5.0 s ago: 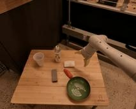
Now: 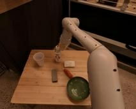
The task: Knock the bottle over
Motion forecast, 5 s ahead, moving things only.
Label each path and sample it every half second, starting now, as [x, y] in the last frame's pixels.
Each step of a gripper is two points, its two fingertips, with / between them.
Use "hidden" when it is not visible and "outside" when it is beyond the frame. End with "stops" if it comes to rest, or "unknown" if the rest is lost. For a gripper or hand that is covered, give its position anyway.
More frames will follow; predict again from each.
robot's right gripper: [62, 51]/[60, 50] [62, 52]/[60, 51] [61, 52]/[59, 51] [61, 52]/[59, 51] [64, 51]/[62, 50] [64, 50]/[62, 49] [64, 50]/[63, 49] [64, 50]/[62, 49] [64, 48]/[62, 47] [63, 47]/[62, 46] [61, 47]/[59, 46]

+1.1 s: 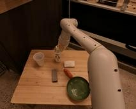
robot's right gripper: [61, 52]/[59, 51] [62, 52]/[60, 51] [65, 51]/[63, 50] [64, 50]/[62, 49] [65, 50]/[63, 49] [64, 49]/[62, 48] [64, 48]/[62, 46] [63, 47]/[61, 46] [61, 47]/[59, 46] [59, 48]/[57, 47] [58, 49]/[56, 48]

